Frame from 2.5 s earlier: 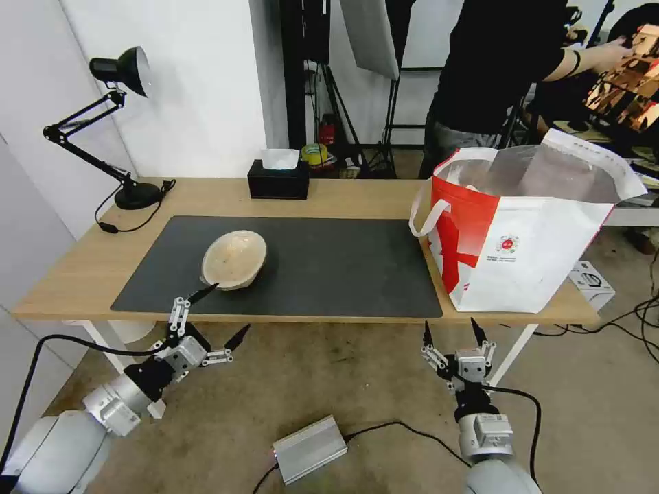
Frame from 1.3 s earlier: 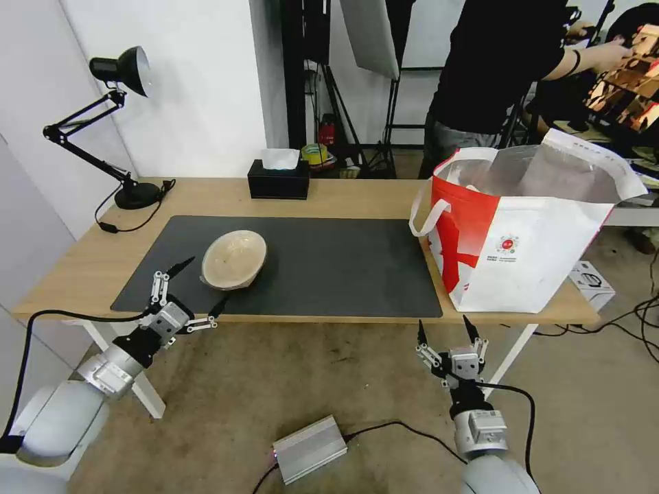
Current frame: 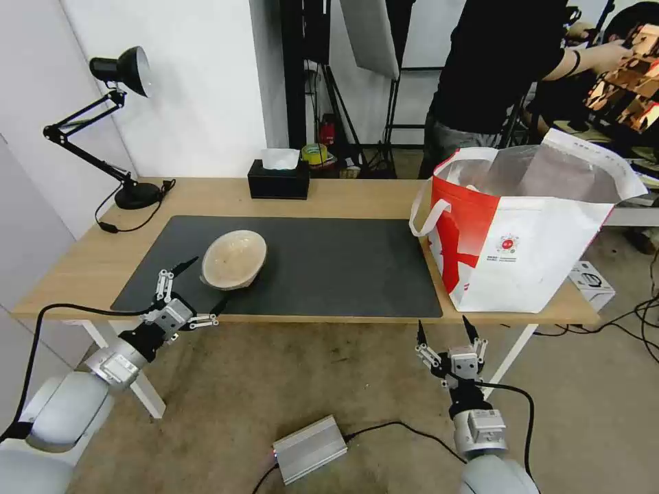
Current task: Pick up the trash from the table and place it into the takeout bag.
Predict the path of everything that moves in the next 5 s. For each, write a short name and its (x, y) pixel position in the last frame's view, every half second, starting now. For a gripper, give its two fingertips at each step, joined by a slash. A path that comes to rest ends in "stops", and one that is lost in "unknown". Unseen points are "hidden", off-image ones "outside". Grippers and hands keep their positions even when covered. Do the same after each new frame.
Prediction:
robot's left gripper: (194, 259)/(231, 295) (201, 263)/(234, 299) (201, 264)/(233, 299) (196, 259)/(227, 294) (197, 256)/(227, 290) (197, 255)/(227, 289) (204, 254)/(229, 282) (214, 257)/(230, 277) (219, 260)/(235, 280) (225, 265)/(234, 277) (225, 268)/(229, 274)

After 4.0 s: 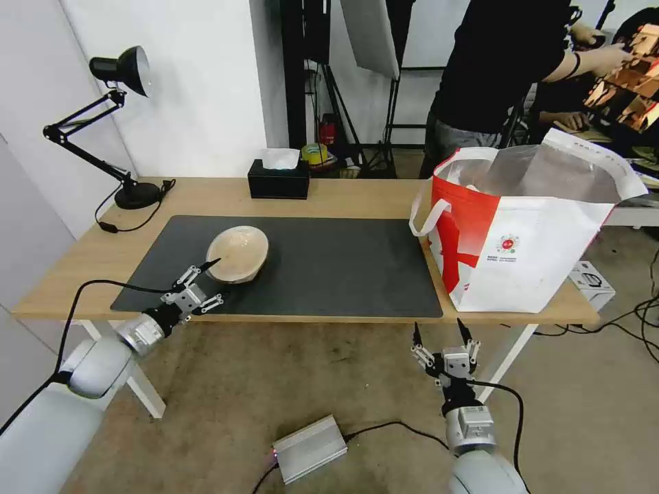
beige paper bowl: (237, 254) (234, 252) (231, 251) (230, 250) (230, 250) (228, 249) (224, 248) (229, 230) (233, 212) (238, 194) (268, 175)
robot's left gripper: (219, 260)/(235, 280) (225, 265)/(234, 277) (225, 268)/(229, 274) (225, 271)/(226, 271) (224, 269)/(224, 269) (222, 268)/(222, 268) (219, 267)/(219, 267) (216, 260)/(216, 260) (215, 249)/(215, 249) (224, 217)/(224, 217) (253, 193)/(253, 193)
robot's right gripper: (460, 322)/(417, 326) (460, 322)/(417, 325) (460, 322)/(417, 325) (461, 321)/(418, 325) (462, 320)/(419, 323) (466, 323)/(422, 326) (476, 326)/(431, 327) (476, 326)/(432, 327) (474, 324)/(430, 325) (468, 320)/(425, 321) (467, 317)/(424, 319)

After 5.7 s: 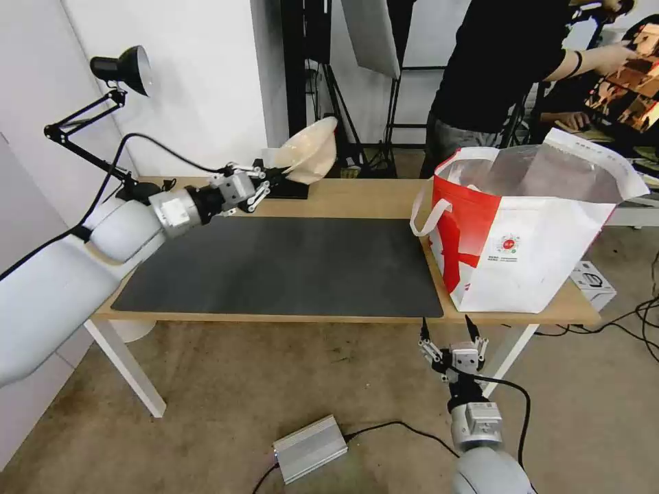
beige paper bowl: (308, 153) (343, 130) (377, 125) (399, 122) (407, 113) (411, 104) (424, 87) (442, 77) (468, 70) (499, 72) (515, 76)
robot's left gripper: (291, 169)/(291, 169) (328, 145)/(328, 145) (362, 139)/(362, 139) (381, 137)/(381, 137) (388, 126)/(388, 126) (392, 117)/(392, 117) (407, 97)/(407, 97) (421, 90)/(421, 90) (448, 83)/(448, 83) (477, 85)/(477, 85) (489, 88)/(489, 88)

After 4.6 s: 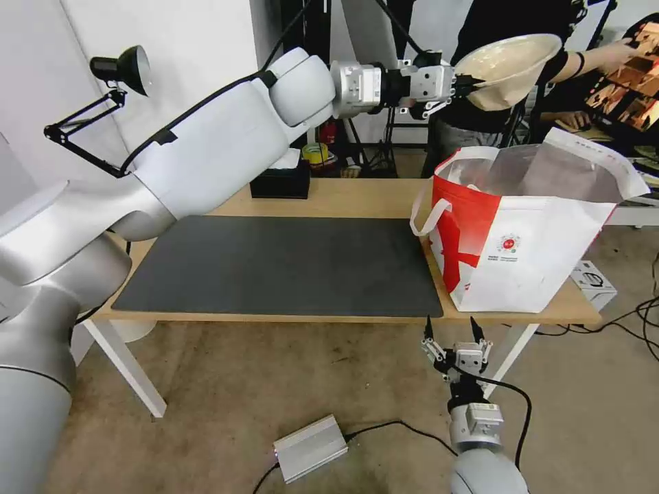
beige paper bowl: (506, 72) (518, 77) (532, 82) (538, 86) (544, 91) (557, 90) (552, 107) (531, 136) hidden hidden hidden
robot's left gripper: (481, 85)/(481, 85) (492, 89)/(492, 90) (507, 93)/(507, 94) (511, 98)/(511, 98) (519, 103)/(519, 103) (532, 103)/(532, 103) (538, 102)/(538, 102) (546, 81)/(541, 116) (541, 55)/(532, 125) (461, 25)/(466, 100) (318, 6)/(346, 75)

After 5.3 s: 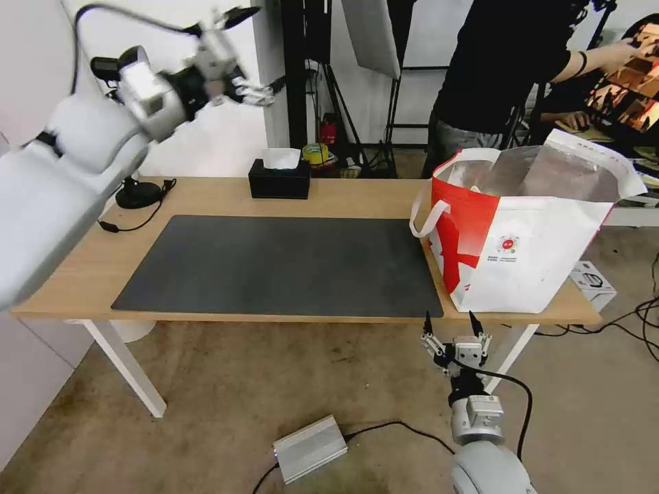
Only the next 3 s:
robot's left gripper: (246, 13)/(286, 77) (148, 110)/(204, 153) (114, 219)/(175, 239) (113, 253)/(177, 266) (145, 302)/(205, 309) (157, 325)/(215, 329) (152, 331)/(210, 334)
robot's right gripper: (472, 315)/(428, 315) (471, 316)/(428, 316) (473, 318)/(429, 319) (473, 318)/(429, 319) (474, 321)/(429, 322) (474, 326)/(429, 327) (479, 330)/(434, 331)

